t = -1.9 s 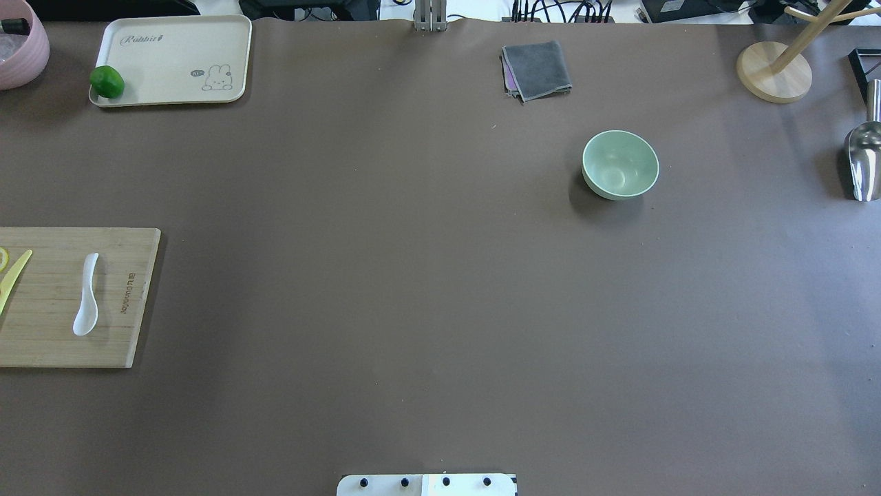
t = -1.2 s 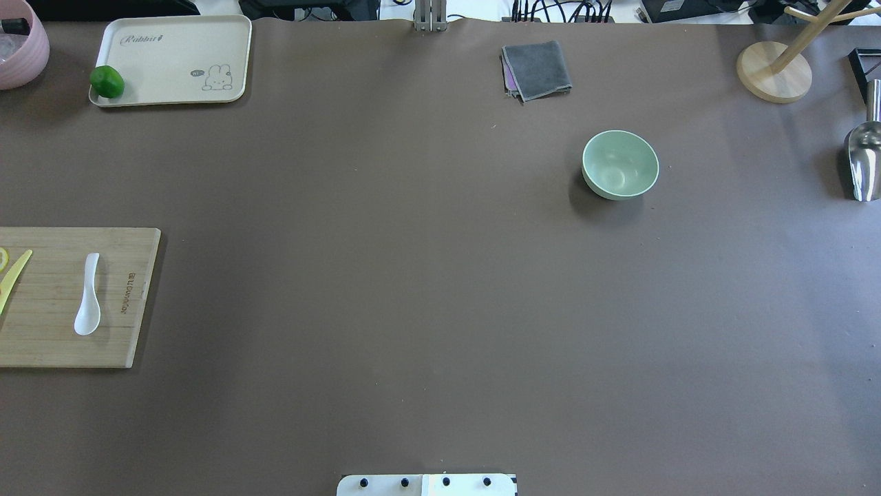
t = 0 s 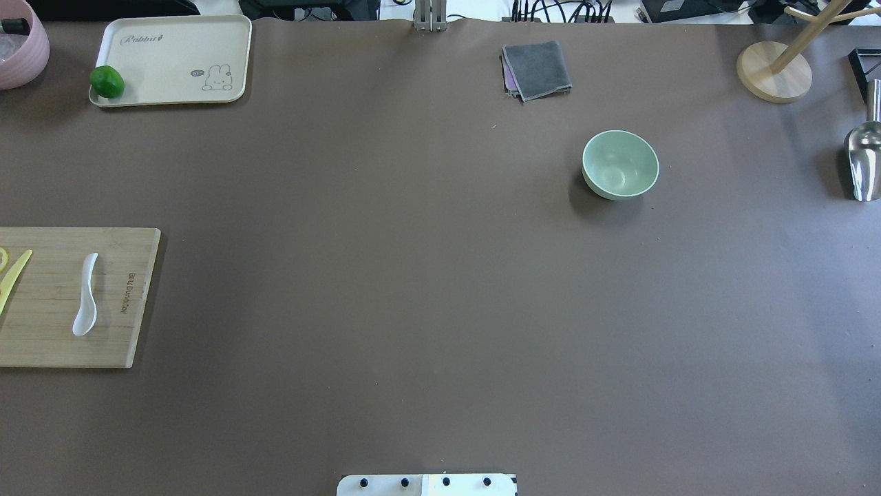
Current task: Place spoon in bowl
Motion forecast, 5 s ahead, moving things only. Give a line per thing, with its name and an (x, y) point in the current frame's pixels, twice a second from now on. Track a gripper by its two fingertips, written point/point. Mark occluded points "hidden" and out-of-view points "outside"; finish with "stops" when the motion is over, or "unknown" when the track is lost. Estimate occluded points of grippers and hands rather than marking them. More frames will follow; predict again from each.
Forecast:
light green bowl: (619, 165) (619, 165) (619, 165) (619, 165) (617, 166) (602, 170) (548, 172) (451, 223) (428, 248) (421, 255) (421, 255)
robot's left gripper: outside outside outside outside outside outside outside outside outside outside/(6, 175) (5, 243)/(56, 233)
robot's right gripper: outside (871, 141)/outside (701, 150)/(751, 159) (642, 177)/(682, 187) (632, 181)/(654, 187) (628, 179)/(630, 180) (564, 185)/(566, 186) (468, 253)/(471, 255) (436, 244)/(461, 257) (529, 167)/(584, 183) (706, 134)/(764, 139)

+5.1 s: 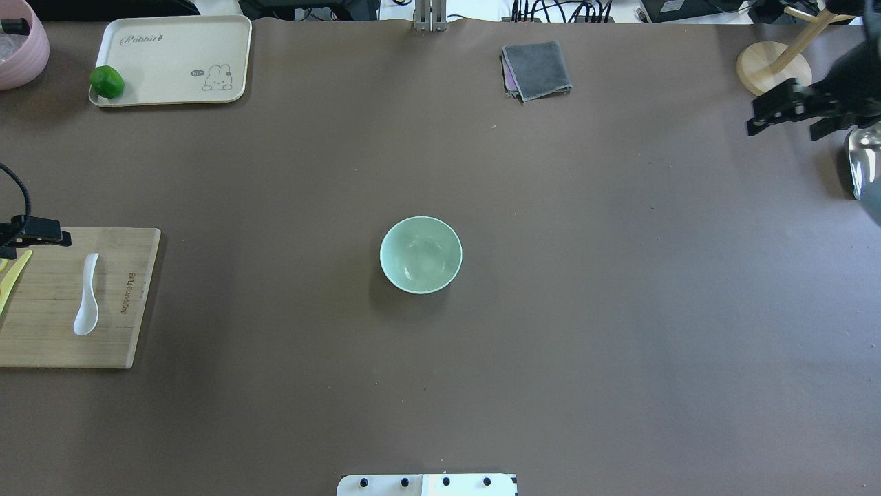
white ceramic spoon: (87, 298) (87, 298) (88, 298) (89, 298) (105, 286) (128, 274) (341, 229) (406, 239) (418, 245) stops
robot's left gripper: (17, 252)/(69, 241) (57, 277)/(102, 268) (79, 279)/(101, 275) (87, 280)/(95, 278) (99, 272)/(102, 271) (192, 224)/(194, 223) (342, 209)/(345, 207) (394, 215)/(405, 207) (297, 225)/(343, 208) (66, 185)/(120, 188) outside
robot's right gripper: (747, 132)/(804, 136) (874, 141)/outside outside outside outside outside outside outside outside outside outside

